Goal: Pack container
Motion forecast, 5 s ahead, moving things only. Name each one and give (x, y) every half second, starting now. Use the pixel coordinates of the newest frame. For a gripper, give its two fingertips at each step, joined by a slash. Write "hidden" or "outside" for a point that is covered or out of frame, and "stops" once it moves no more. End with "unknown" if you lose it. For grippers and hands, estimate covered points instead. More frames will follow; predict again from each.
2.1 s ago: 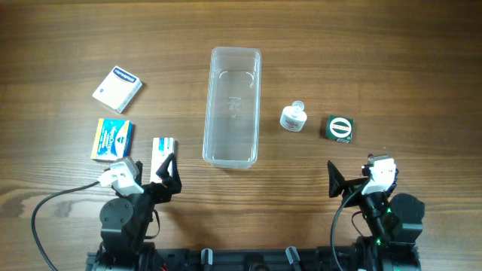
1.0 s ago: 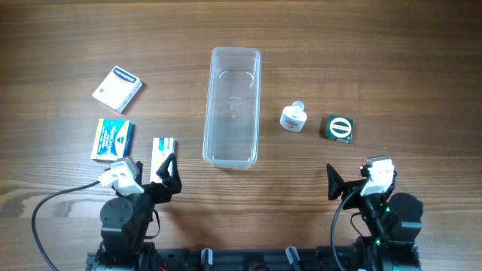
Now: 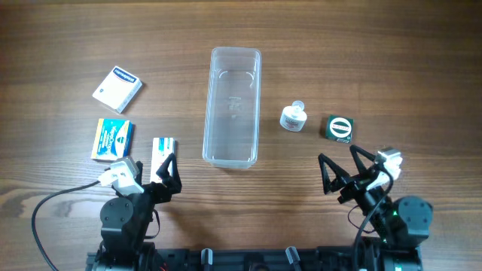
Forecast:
robot's right gripper: (322, 155)/(351, 146) (335, 104)/(371, 98) (314, 102)/(347, 84) (293, 113)/(314, 95) (289, 116)/(300, 104) (292, 113)/(299, 106) (288, 115)/(302, 103) (287, 117)/(301, 104) (288, 118)/(298, 110) (292, 103)/(300, 97) (255, 72)/(262, 63)

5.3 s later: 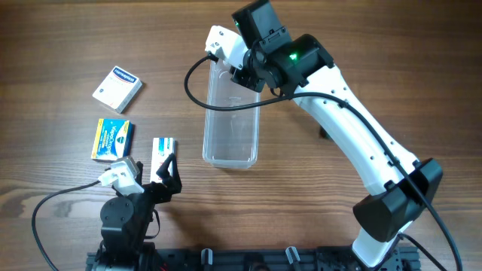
small white bottle: hidden hidden hidden (233, 113) (229, 134) (232, 143) (233, 147) (236, 151) (237, 152) hidden hidden
robot's right gripper: (238, 66)/(242, 55) (229, 71)/(232, 60) (235, 88)/(236, 78) (233, 114)/(237, 104) (224, 133)/(227, 123) (228, 142)/(231, 132) (230, 146)/(232, 136) (232, 147)/(234, 138) (232, 154)/(236, 136) (233, 158)/(236, 145) (227, 162)/(231, 140)

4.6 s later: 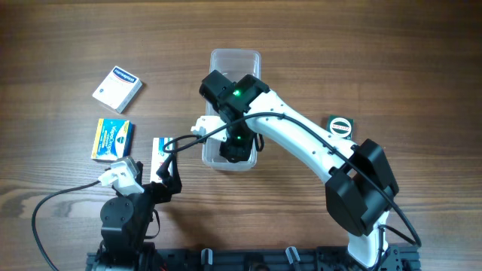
dark green box with round white logo: (340, 129) hidden hidden (340, 129) (340, 129) hidden hidden hidden (240, 101) (239, 108) (239, 118)
robot's right gripper: (232, 160)/(235, 146) (223, 157)/(227, 135) (227, 102)/(245, 84) (329, 82)/(366, 89) (334, 109)/(367, 119) (322, 127)/(351, 130) (325, 130)/(347, 132) (324, 112)/(344, 112) (242, 108)/(256, 89) (232, 123)/(239, 102) (237, 132)/(242, 112)

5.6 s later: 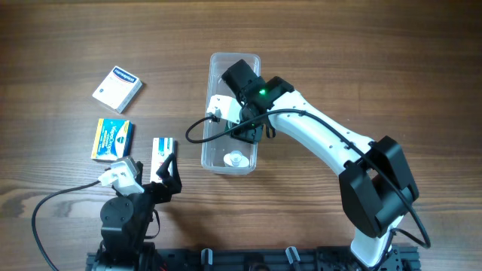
robot's left gripper: (141, 162)/(172, 155) (141, 162)/(172, 155) (141, 162)/(173, 155) (141, 162)/(172, 155) (141, 162)/(172, 155) (141, 162)/(172, 155) (143, 158)/(174, 153) (142, 149)/(178, 139) (142, 147)/(177, 141) (154, 155)/(183, 152) (151, 164)/(178, 159)
robot's right gripper: (239, 136)/(243, 115) (238, 137)/(242, 117) (234, 135)/(238, 114) (233, 141)/(238, 116) (222, 118)/(232, 89) (337, 47)/(381, 44) (355, 47)/(399, 49) stops

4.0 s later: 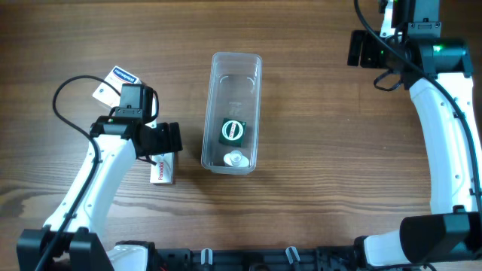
robot's left gripper: (142, 147)/(177, 141) (154, 155)/(183, 152) (151, 164)/(178, 159) (155, 159)/(176, 155) (161, 157)/(179, 155) (161, 157)/(179, 155) (156, 157)/(183, 154) (114, 102)/(149, 94) (45, 74)/(86, 69) (61, 95)/(97, 91) (47, 81)/(80, 73)

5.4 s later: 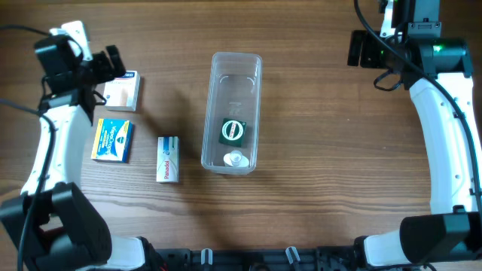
white Hansaplast box: (121, 90) (121, 90) (121, 90) (107, 63) (168, 34) (201, 48) (222, 72) (236, 89) (236, 92) stops
robot's left gripper: (83, 60)/(120, 52) (102, 80)/(135, 75) (111, 91)/(136, 87) (95, 72)/(122, 68) (148, 25)/(179, 32) (215, 60)/(240, 69) (223, 83)/(248, 83) (226, 85)/(250, 85) (227, 88)/(250, 88) (222, 87)/(253, 87) (224, 65)/(255, 65)

